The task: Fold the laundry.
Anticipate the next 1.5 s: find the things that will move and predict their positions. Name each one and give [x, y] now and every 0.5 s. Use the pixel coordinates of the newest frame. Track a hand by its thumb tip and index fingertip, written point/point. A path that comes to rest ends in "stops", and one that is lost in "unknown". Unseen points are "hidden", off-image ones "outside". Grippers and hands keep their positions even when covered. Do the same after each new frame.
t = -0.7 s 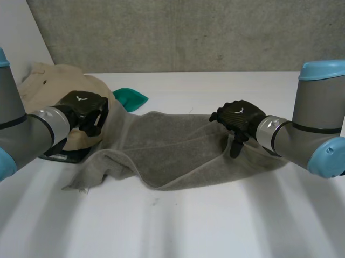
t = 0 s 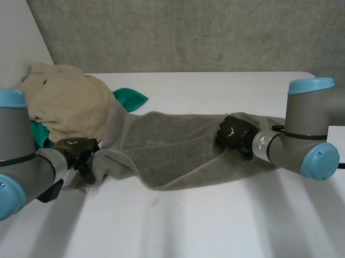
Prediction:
gray towel: [177, 148] [182, 141] [204, 111] [199, 64]
left black robot hand: [91, 180]/[95, 156] [82, 163]/[89, 156] [87, 94]/[94, 85] [96, 35]/[100, 28]
right black robot hand: [247, 157]/[222, 145] [280, 153]/[264, 145] [329, 106]/[319, 96] [316, 48]/[310, 37]

